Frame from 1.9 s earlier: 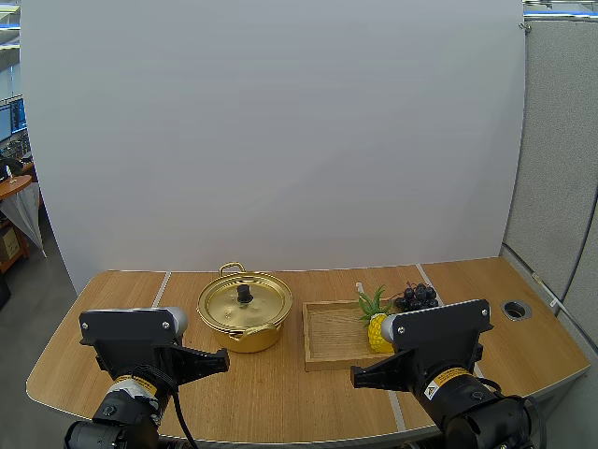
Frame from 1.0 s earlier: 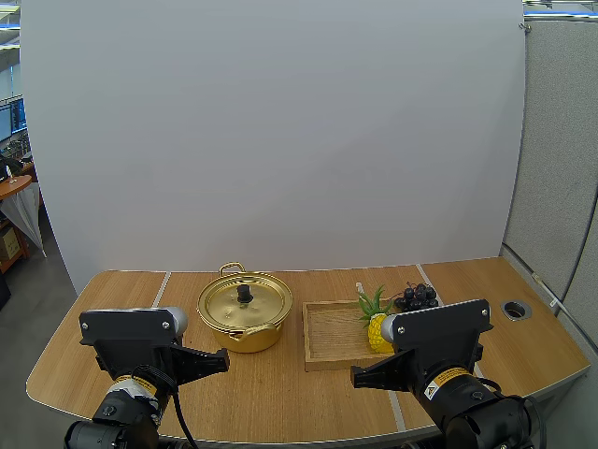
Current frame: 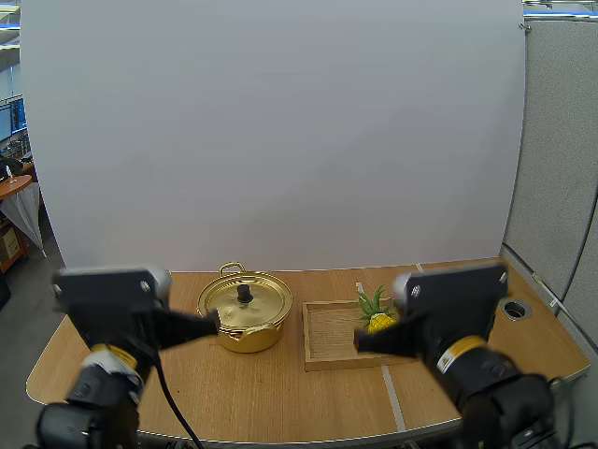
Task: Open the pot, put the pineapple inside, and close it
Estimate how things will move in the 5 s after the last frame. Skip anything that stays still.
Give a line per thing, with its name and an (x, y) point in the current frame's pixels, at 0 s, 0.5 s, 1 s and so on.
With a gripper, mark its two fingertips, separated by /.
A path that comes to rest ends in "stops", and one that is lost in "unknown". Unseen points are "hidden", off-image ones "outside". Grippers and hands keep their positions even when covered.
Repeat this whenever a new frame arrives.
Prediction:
gold pot lid: (245, 301) (245, 301) (245, 301) (245, 301) (245, 301) (245, 301) (245, 301) (245, 301) (244, 300) (242, 271) (232, 160)
left gripper: (155, 298)/(161, 298) (140, 240)/(146, 240) (155, 231)/(161, 231) (175, 224)/(181, 225) (184, 232)/(211, 238) (221, 248)/(251, 258) (232, 264)/(260, 274) (232, 281)/(258, 290) (235, 290)/(252, 296) (236, 264)/(246, 267) (226, 149)/(237, 152)
right gripper: (406, 306)/(412, 306) (422, 220)/(429, 220) (411, 240)/(417, 240) (392, 253)/(399, 253) (376, 249)/(420, 247) (373, 248)/(426, 246) stops

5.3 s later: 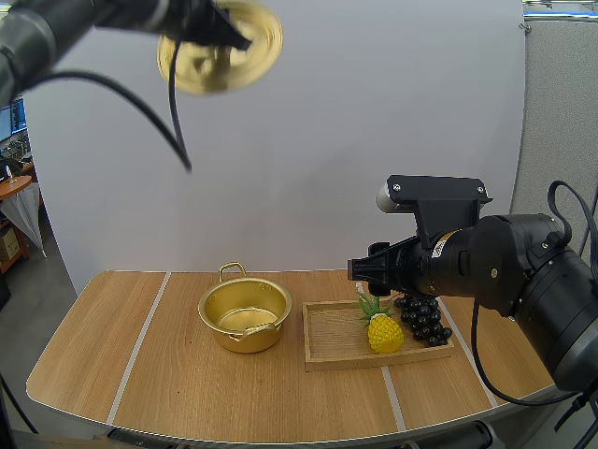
toy pineapple: (381, 324) (381, 324) (381, 324) (381, 324) (381, 324) (381, 324) (381, 324) (381, 324) (380, 324) (376, 314) (349, 278)
right gripper: (373, 249)/(426, 247) (369, 259)/(421, 256) (365, 271)/(415, 268) (363, 299)/(411, 293) (364, 308)/(410, 302) (366, 318)/(410, 313) (363, 326)/(407, 321) (362, 333)/(405, 329) (364, 339)/(402, 334) (361, 331)/(397, 325) (335, 294)/(372, 289)

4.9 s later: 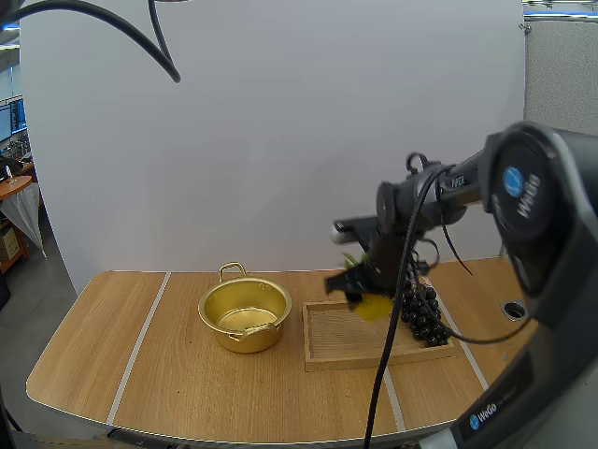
toy pineapple: (368, 292) (280, 261) (240, 271) (238, 287) (242, 300) (246, 313) stops
right gripper: (353, 307)/(390, 301) (268, 281)/(305, 274) (228, 292)/(264, 283) (226, 306)/(261, 297) (232, 317)/(266, 308) (238, 328)/(271, 319) (233, 307)/(271, 296) (236, 283)/(280, 272) (274, 255)/(327, 245) (312, 227)/(373, 217) (351, 248)/(415, 239)

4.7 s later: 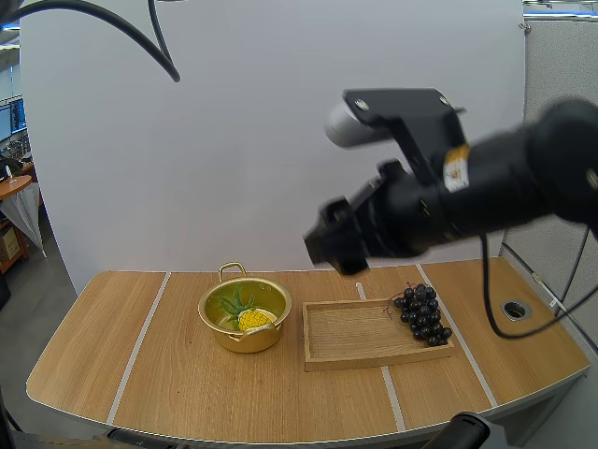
gold pot lid: hidden hidden hidden hidden (197, 0) (214, 68) (225, 196) (234, 261) (233, 280) (236, 289) (241, 298)
left gripper: outside outside outside outside outside (213, 80)/(226, 84) (219, 187)/(231, 191) (229, 252)/(240, 257) (227, 272)/(238, 276) (231, 281)/(241, 286) (236, 289)/(246, 294)
right gripper: (327, 215)/(392, 206) (367, 271)/(431, 261) (393, 295)/(456, 287) (400, 297)/(462, 289) stops

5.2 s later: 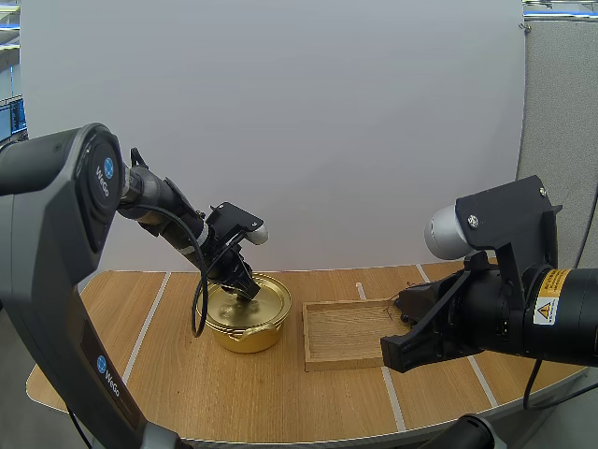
left gripper: (238, 293)/(249, 297) (238, 267)/(256, 274) (238, 242)/(264, 251) (236, 226)/(266, 236) (230, 224)/(259, 234) (232, 258)/(258, 268) (235, 286)/(258, 295) (239, 289)/(255, 296) (241, 288)/(250, 293) (237, 286)/(246, 291) (238, 291)/(247, 296)

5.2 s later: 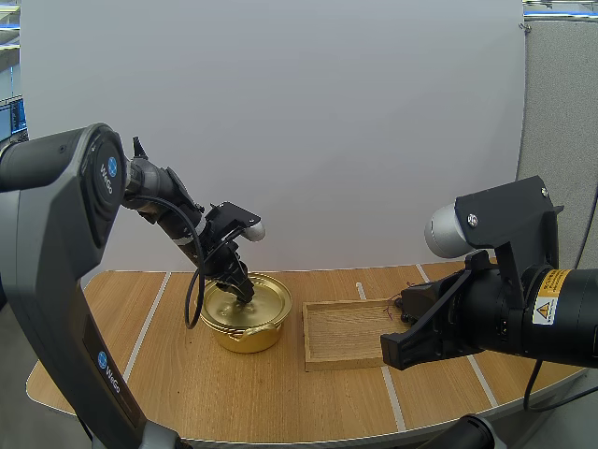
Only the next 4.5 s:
left gripper: (239, 295)/(249, 299) (243, 294)/(252, 298) (241, 294)/(251, 299) (231, 249)/(248, 254) (219, 191)/(245, 198) (207, 134)/(242, 142) (192, 147)/(234, 158) (176, 161)/(225, 174) (150, 176)/(202, 182) (122, 192)/(175, 188)
right gripper: (403, 297)/(464, 289) (403, 297)/(464, 289) (403, 297)/(464, 289) (403, 297)/(464, 289) (403, 297)/(464, 289) (403, 297)/(464, 289) (401, 297)/(464, 289) (400, 297)/(463, 289) (422, 259)/(486, 257) (450, 212)/(516, 218)

